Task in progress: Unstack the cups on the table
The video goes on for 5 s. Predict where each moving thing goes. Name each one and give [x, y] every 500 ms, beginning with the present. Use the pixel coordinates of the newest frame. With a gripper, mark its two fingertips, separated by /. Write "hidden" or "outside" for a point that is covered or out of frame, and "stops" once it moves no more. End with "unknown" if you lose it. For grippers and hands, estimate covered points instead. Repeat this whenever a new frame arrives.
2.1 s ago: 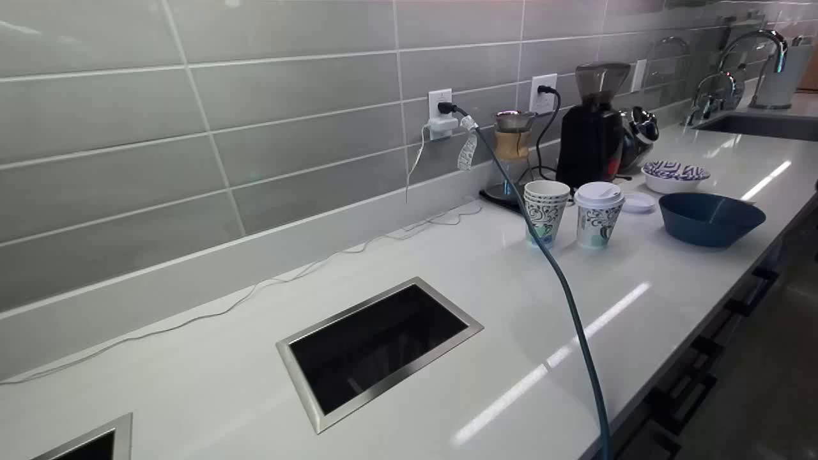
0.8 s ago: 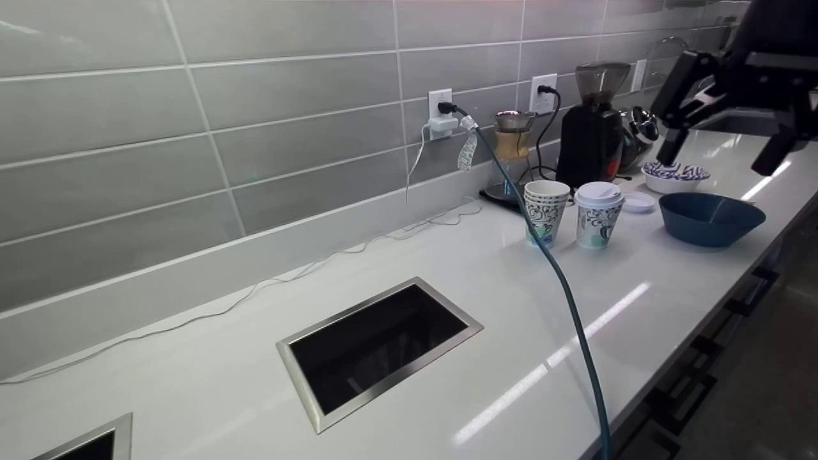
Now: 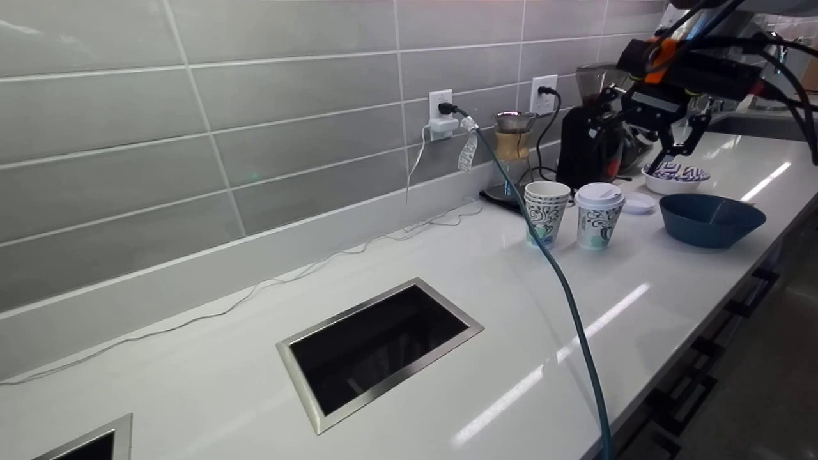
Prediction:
patterned paper cup: [544, 210] [544, 210] [544, 210] [544, 210] [544, 210] [545, 210] [544, 209] [541, 209] [538, 206] [533, 189] [548, 184]
patterned paper cup: [544, 213] [544, 213] [544, 213] [544, 213] [544, 213] [544, 213] [543, 213] [540, 213] [538, 211] [533, 194] [544, 220]
patterned paper cup: [544, 218] [544, 218] [544, 218] [544, 218] [544, 218] [544, 218] [543, 218] [540, 218] [538, 215] [534, 199] [544, 225]
gripper: [648, 171]/[593, 151] [651, 163]/[596, 144] [640, 179]/[587, 161] [584, 199]/[541, 181] [567, 193]/[542, 181] [572, 194]/[550, 184] [567, 194]/[555, 189] [562, 191]/[560, 190] [557, 188]/[555, 187] [555, 168]/[553, 168] [573, 163]/[571, 162]

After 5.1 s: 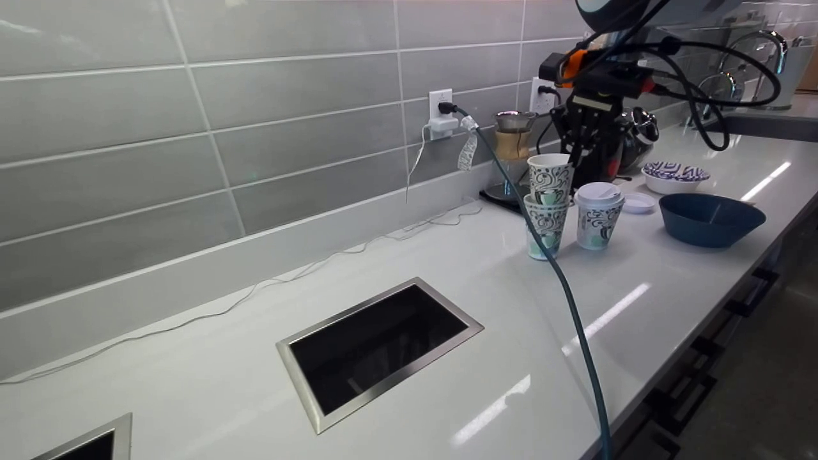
patterned paper cup: [550, 184] [553, 176] [559, 137] [605, 107] [638, 114] [637, 147] [631, 176] [631, 189] [631, 197] stops
white plastic cup lid: [599, 194] hidden [496, 239] stops
gripper: [574, 164]/[573, 164] [579, 157]/[577, 157] [588, 116]/[587, 115] [636, 86]/[635, 85] [679, 92]/[678, 91] [664, 133]/[663, 133] [655, 164]/[654, 163] [653, 173]/[649, 171] [646, 150]/[621, 137] [691, 124]/[633, 111] [711, 143]/[647, 135]

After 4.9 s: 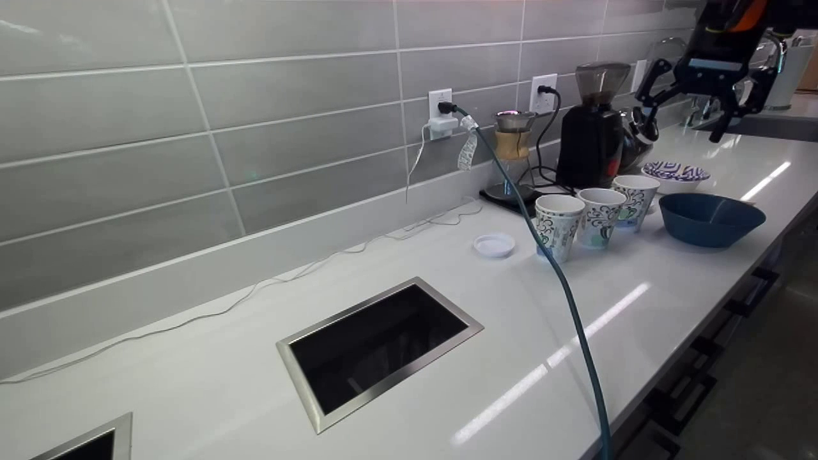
patterned paper cup: [556, 226] [556, 226] [556, 226] [556, 226] [555, 226] [552, 223] [559, 212] [578, 191] [585, 192] [589, 198] [592, 203]
patterned paper cup: [556, 231] [556, 231] [556, 231] [556, 231] [554, 231] [551, 228] [557, 218] [576, 197] [584, 198] [589, 204] [592, 210]
gripper: [712, 141]/[648, 133] [711, 143]/[647, 136] [669, 172]/[611, 163] [622, 203]/[586, 196] [587, 209]/[578, 207] [580, 208]/[579, 208] [579, 192]/[578, 192] [604, 167]/[602, 166] [639, 169]/[637, 169] [624, 178]/[623, 179] [621, 176]/[619, 176]

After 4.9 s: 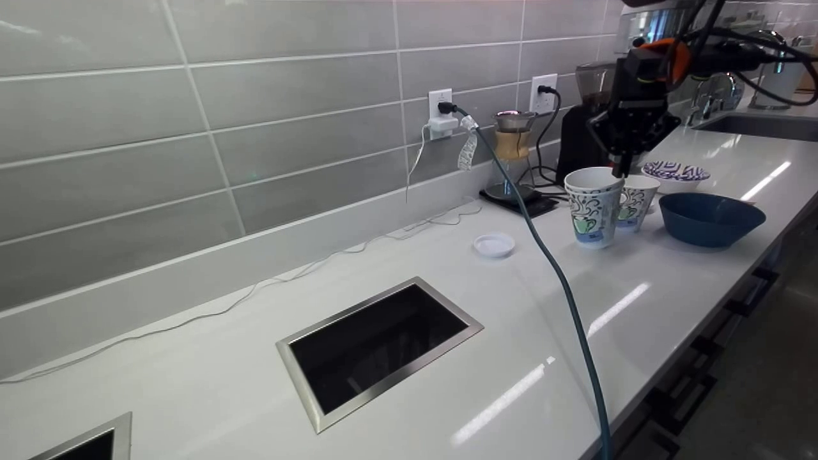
patterned paper cup: [593, 203] [588, 205] [596, 211] [600, 212] [595, 198] [575, 199] [575, 211] [580, 212] [571, 200] [569, 197] [573, 184]
patterned paper cup: [593, 210] [588, 211] [596, 217] [600, 218] [596, 205] [576, 206] [575, 217] [579, 218] [570, 212] [570, 238] [576, 248]
gripper: [621, 176]/[619, 176] [611, 179]/[609, 179] [624, 188]/[622, 188] [627, 181]/[625, 182] [617, 171]/[615, 172] [599, 174]/[598, 174] [595, 183]/[594, 183] [614, 188]/[612, 188] [598, 174]/[597, 174] [594, 170]/[593, 170] [604, 160]/[602, 160]

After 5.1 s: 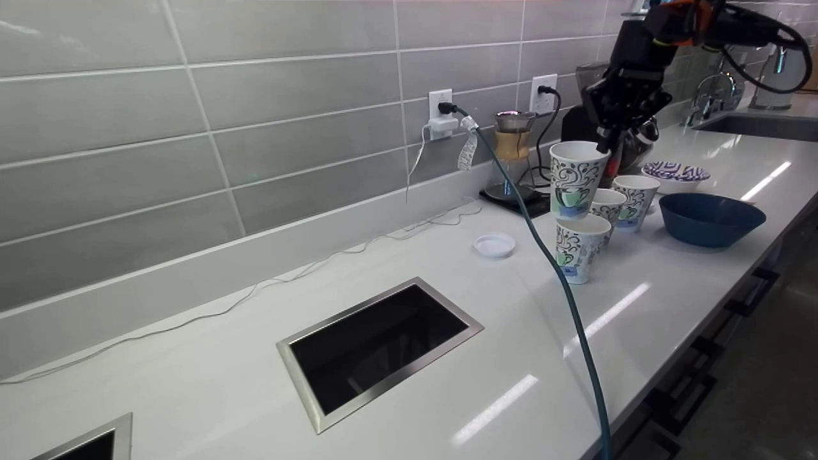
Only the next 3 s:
patterned paper cup: [575, 179] [578, 151] [557, 166] [545, 194] [538, 212] stops
gripper: [606, 152]/[604, 152] [614, 123]/[612, 123] [588, 147]/[587, 147] [567, 184]/[566, 183] [567, 187]/[548, 182] [611, 143]/[567, 144] [663, 100]/[613, 108]

